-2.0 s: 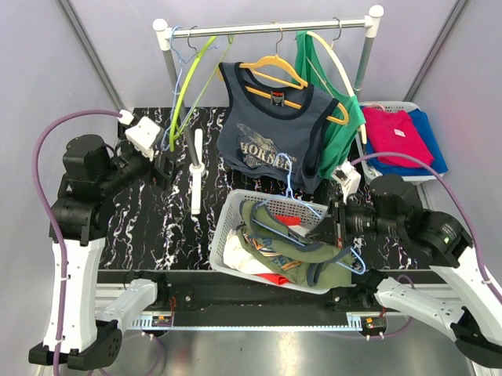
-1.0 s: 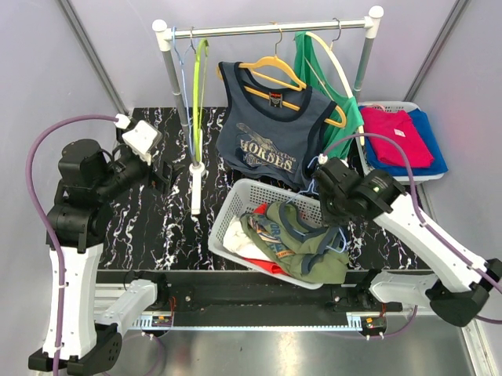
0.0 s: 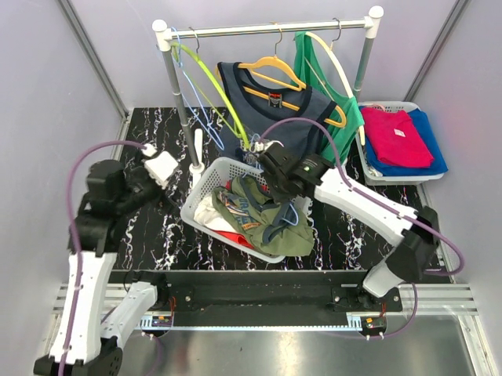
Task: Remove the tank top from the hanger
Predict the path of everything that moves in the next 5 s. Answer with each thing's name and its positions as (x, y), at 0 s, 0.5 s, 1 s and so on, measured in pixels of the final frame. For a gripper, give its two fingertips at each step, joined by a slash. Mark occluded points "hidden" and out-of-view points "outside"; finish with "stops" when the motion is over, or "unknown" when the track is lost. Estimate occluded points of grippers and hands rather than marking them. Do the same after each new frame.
olive green tank top: (264, 219) (264, 219) (265, 220) (270, 224) (274, 228) (278, 230) (278, 225) (271, 221) (268, 222) (265, 222) (264, 221)
light blue wire hanger: (263, 193) (271, 198) (279, 202) (281, 200) (283, 199) (285, 197) (290, 194) (277, 189) (266, 191) (257, 190) (247, 188)
white laundry basket: (246, 210) (246, 210) (247, 211) (251, 216) (255, 222) (259, 227) stops
lime green hanger: (213, 91) (215, 89) (217, 88) (215, 89) (212, 91) (210, 92) (207, 92) (205, 92) (203, 92) (200, 91) (199, 90)
robot's left gripper: (164, 165)/(188, 189) (166, 180)/(186, 197) (175, 181)/(194, 197) (184, 199)/(196, 215) (191, 218)/(199, 237) (197, 221)/(205, 243) (179, 175)/(196, 209) (203, 159)/(213, 200) (222, 159)/(223, 195) (225, 171)/(224, 203) (224, 177)/(224, 181)
robot's right gripper: (280, 197)/(280, 197) (294, 206)/(294, 206) (298, 212)/(298, 212) (310, 213)/(310, 213) (312, 210)/(312, 210) (307, 206)/(307, 206) (308, 206)/(308, 206) (295, 199)/(295, 199) (288, 204)/(288, 203) (277, 199)/(277, 199) (269, 195)/(269, 194)

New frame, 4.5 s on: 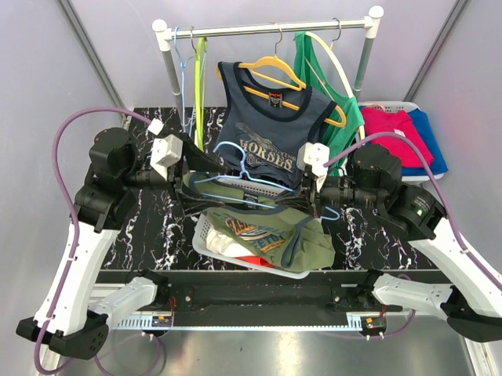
light blue wire hanger: (256, 190) (246, 188) (236, 186) (234, 184) stops
robot's left gripper: (225, 170)/(225, 202) (224, 177)/(224, 181) (220, 177)/(220, 178) (219, 175)/(219, 175) (218, 177)/(218, 177) (217, 176)/(217, 177) (217, 175)/(217, 176) (217, 175)/(217, 175) (217, 175)/(217, 175) (215, 176)/(215, 176) (213, 178)/(213, 179)
robot's right gripper: (276, 198)/(276, 198) (269, 194)/(269, 194) (297, 202)/(310, 180) (291, 218)/(300, 206) (279, 200)/(282, 195) (295, 194)/(295, 194) (284, 209)/(300, 194) (278, 204)/(285, 197) (289, 198)/(289, 198) (339, 193)/(339, 193) (333, 197)/(333, 197)

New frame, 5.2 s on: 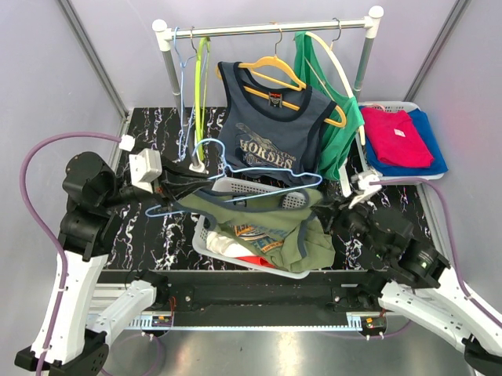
olive green tank top: (266, 225) (251, 224) (251, 225) (251, 226) (254, 224) (257, 223) (260, 225) (260, 226) (260, 226) (264, 226) (268, 226)
light blue wire hanger: (231, 183) (215, 166) (216, 172) (216, 176) (216, 182) (217, 188) (227, 193) (232, 195) (233, 194) (254, 199) (276, 204)
robot's left gripper: (212, 177)/(213, 178) (195, 161)/(196, 162) (198, 168)/(198, 168) (198, 172)/(198, 173) (197, 177)/(198, 178) (201, 183)/(201, 184) (213, 190)/(213, 191) (216, 189)/(216, 190) (216, 188)/(216, 189) (215, 174)/(215, 192) (204, 181)/(213, 218)
robot's right gripper: (312, 206)/(320, 202) (316, 207)/(328, 203) (313, 221)/(326, 222) (309, 225)/(323, 227) (316, 216)/(320, 217) (307, 194)/(334, 194) (305, 186)/(324, 165) (287, 209)/(295, 183) (286, 200)/(287, 196) (295, 200)/(295, 200) (317, 212)/(317, 212)

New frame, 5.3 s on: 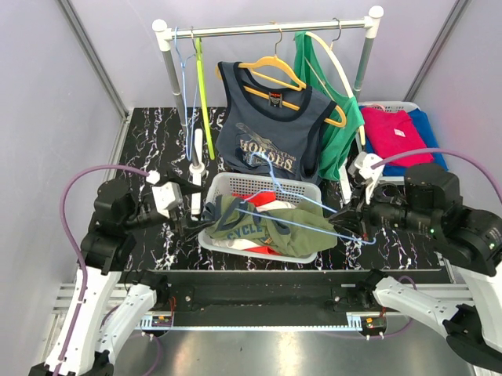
light blue wire hanger: (290, 208) (295, 210) (297, 209) (304, 203) (308, 186) (285, 127) (278, 89) (275, 86) (256, 97) (244, 84) (233, 80)
robot's left gripper: (206, 189)/(216, 220) (215, 205)/(222, 229) (217, 215)/(223, 234) (215, 206)/(220, 215) (211, 199)/(223, 225) (206, 179)/(219, 210) (200, 180)/(214, 212) (199, 181)/(213, 213) stops
robot's right gripper: (330, 217)/(330, 217) (333, 221)/(333, 221) (331, 222)/(331, 222) (333, 245)/(333, 245) (352, 208)/(352, 208) (301, 138)/(301, 138) (297, 108)/(297, 108) (298, 114)/(298, 114) (279, 123)/(279, 123) (265, 107)/(265, 107) (257, 97)/(257, 97)

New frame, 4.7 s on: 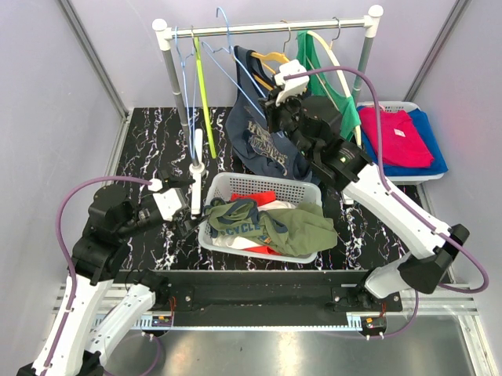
light blue wire hanger: (240, 77) (229, 81) (215, 92) (207, 88) (197, 88) (206, 88) (204, 88) (209, 89) stops
navy tank top: (272, 124) (274, 123) (274, 123) (272, 124) (272, 125) (272, 125) (273, 124) (272, 112) (281, 114) (305, 142) (330, 108)
yellow plastic hanger: (282, 81) (283, 80) (282, 81) (282, 81) (282, 81) (282, 81) (282, 79) (282, 64) (293, 71) (320, 120) (381, 67)
lime green hanger: (203, 92) (205, 91) (195, 93) (183, 89) (183, 86) (184, 87) (185, 89) (184, 91) (190, 91) (194, 94) (200, 92)
robot's right gripper: (263, 100)/(263, 100) (250, 104)/(250, 104) (224, 119)/(244, 110) (284, 87)/(316, 80) (292, 97)/(321, 91) (292, 111)/(318, 104) (301, 122)/(302, 121) (301, 113)/(301, 113) (315, 117)/(315, 117) (342, 170)/(342, 170) (406, 158)/(406, 158)

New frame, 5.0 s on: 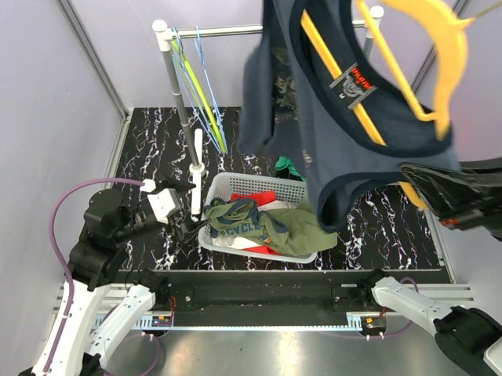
navy tank top: (333, 106) (295, 131) (281, 158) (284, 164) (284, 164) (283, 183) (281, 210) (280, 212) stops
yellow plastic hanger: (384, 67) (348, 69) (325, 93) (315, 107) (299, 118) (290, 151) (288, 191) (286, 193) (286, 194) (290, 196) (298, 205)
lime green hanger: (200, 92) (197, 93) (191, 93) (187, 92) (186, 90) stops
thin blue wire hanger: (195, 93) (193, 93) (188, 91) (185, 90) stops
robot's left gripper: (197, 186)/(212, 218) (195, 187)/(210, 220) (195, 187)/(210, 220) (197, 186)/(212, 219) (196, 186)/(212, 220) (193, 183)/(208, 220) (201, 184)/(215, 219) (209, 178)/(221, 205) (217, 185)/(221, 194) (216, 190)/(216, 190) (200, 173)/(200, 173)
robot's right gripper: (402, 158)/(402, 158) (383, 151)/(384, 151) (368, 167)/(368, 167) (411, 138)/(411, 138) (373, 154)/(373, 154) (335, 208)/(335, 208) (339, 233)/(339, 233) (338, 234)/(338, 234) (335, 233)/(335, 233) (338, 235)/(338, 235) (349, 249)/(349, 249)

